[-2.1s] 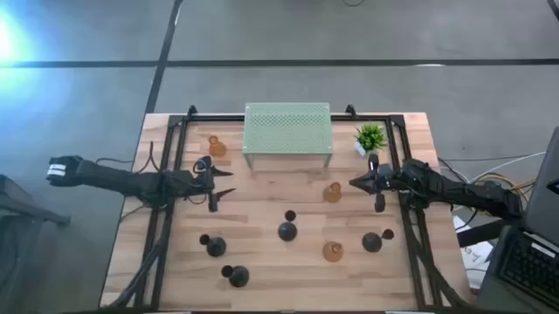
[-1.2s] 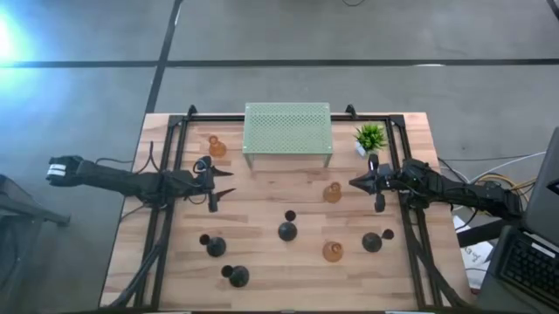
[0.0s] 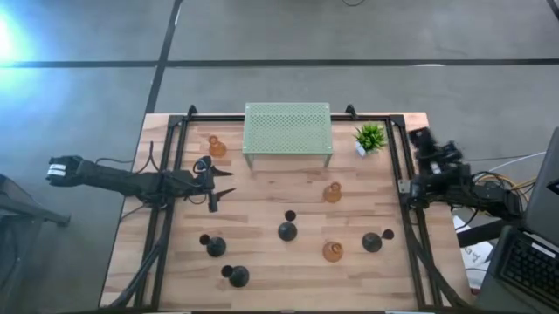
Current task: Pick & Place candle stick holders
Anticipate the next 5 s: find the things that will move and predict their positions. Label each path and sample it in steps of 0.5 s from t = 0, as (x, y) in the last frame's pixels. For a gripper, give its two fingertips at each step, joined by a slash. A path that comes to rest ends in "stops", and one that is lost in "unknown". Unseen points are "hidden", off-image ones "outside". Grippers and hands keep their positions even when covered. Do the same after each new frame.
tall black candlestick holder: (287, 226) (287, 226) (287, 226) (287, 226) (287, 226) (287, 226) (287, 226) (287, 226) (288, 222) (292, 201) (300, 183)
robot's left gripper: (233, 173)/(236, 187) (232, 169)/(236, 182) (198, 132)/(209, 135) (194, 128)/(202, 130) (195, 128)/(203, 131) (208, 138)/(215, 144) stops
robot's right gripper: (425, 129)/(425, 129) (441, 99)/(441, 99) (366, 102)/(366, 102) (344, 167)/(344, 167) (322, 200)/(322, 200) (314, 209)/(315, 209) (305, 216)/(306, 210) (286, 231)/(287, 219) (283, 219)/(283, 218) (290, 194)/(290, 194) (301, 178)/(301, 177)

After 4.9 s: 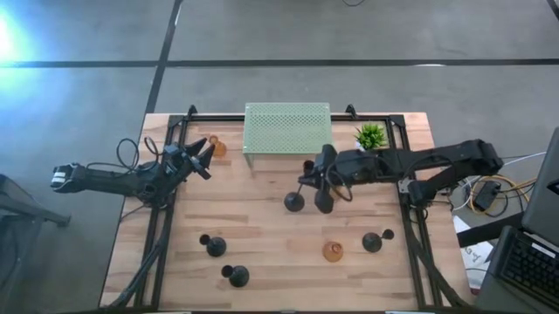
tall black candlestick holder: (300, 187) (304, 170) (308, 154) (311, 137) (312, 114) (316, 98) (317, 94) stops
robot's right gripper: (300, 180)/(300, 179) (304, 169)/(304, 169) (308, 151)/(308, 151) (313, 126)/(313, 126) (312, 105)/(312, 105) (316, 89)/(317, 89) (315, 87)/(316, 87) (318, 85)/(318, 84) (315, 87)/(315, 87) (315, 88)/(316, 87) (314, 91)/(319, 84)

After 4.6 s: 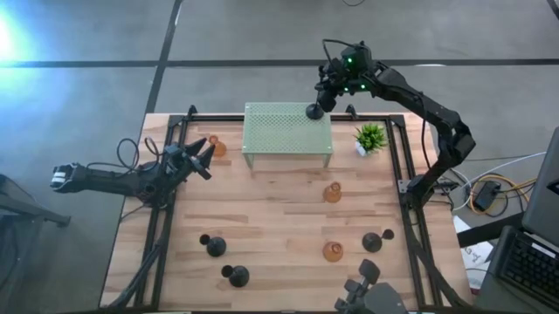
robot's right gripper: (315, 89)/(316, 87) (314, 92)/(320, 83) (320, 93)/(328, 82) (350, 105)/(358, 95) (355, 135)/(358, 126) (333, 190)/(334, 183) (370, 222)/(371, 217) (388, 221)/(390, 216) (389, 227)/(391, 223) (387, 238)/(389, 233) (386, 238)/(388, 235)

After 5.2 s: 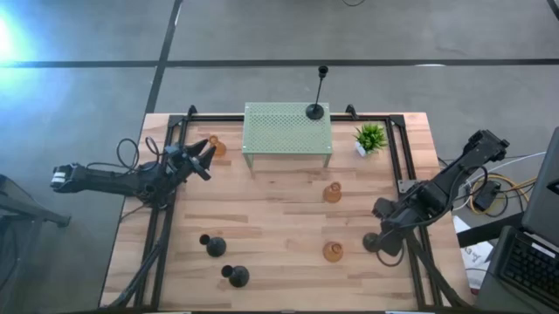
short black candlestick holder: (377, 241) (376, 235) (375, 229) (374, 223) (336, 200) (314, 189) (296, 182) (289, 178) stops
robot's left gripper: (211, 142)/(219, 148) (210, 142)/(219, 148) (211, 142)/(219, 148) (214, 141)/(220, 148) (222, 148)/(227, 159) (237, 163)/(239, 176) (265, 170)/(265, 184) (289, 166)/(288, 180) (298, 165)/(298, 178) (299, 169)/(298, 170) (299, 169)/(299, 169)
robot's right gripper: (386, 238)/(387, 236) (386, 240)/(387, 240) (391, 237)/(391, 237) (390, 214)/(391, 214) (351, 190)/(351, 190) (312, 169)/(312, 169) (302, 171)/(302, 171) (304, 166)/(304, 166) stops

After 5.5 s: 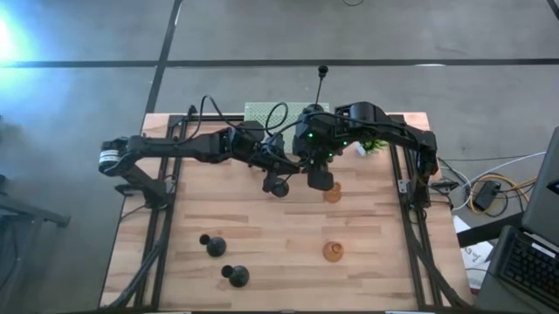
short black candlestick holder: (290, 175) (290, 175) (292, 154) (292, 120) (295, 102) stops
robot's left gripper: (299, 169)/(299, 170) (299, 167)/(299, 168) (301, 150)/(301, 151) (295, 102)/(295, 103) (300, 92)/(301, 93) (298, 85)/(299, 86) stops
robot's right gripper: (304, 171)/(304, 162) (309, 174)/(310, 157) (331, 157)/(336, 143) (357, 153)/(366, 143) (353, 148)/(363, 142) (356, 152)/(366, 148) stops

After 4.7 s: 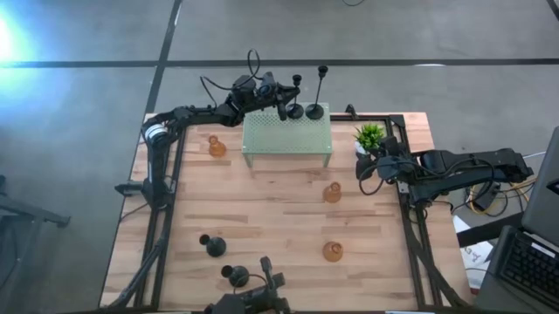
robot's left gripper: (298, 87)/(299, 89) (298, 87)/(299, 90) (297, 86)/(300, 92) (296, 85)/(301, 93) (289, 89)/(293, 97) (261, 95)/(264, 105) (217, 114)/(220, 124) (188, 151)/(189, 162) (191, 171)/(191, 179) (198, 170)/(197, 178) (198, 172)/(198, 176)
robot's right gripper: (357, 154)/(366, 150) (357, 154)/(366, 150) (357, 154)/(366, 150) (357, 154)/(366, 150) (357, 154)/(366, 150) (350, 167)/(356, 160) (362, 161)/(365, 155) stops

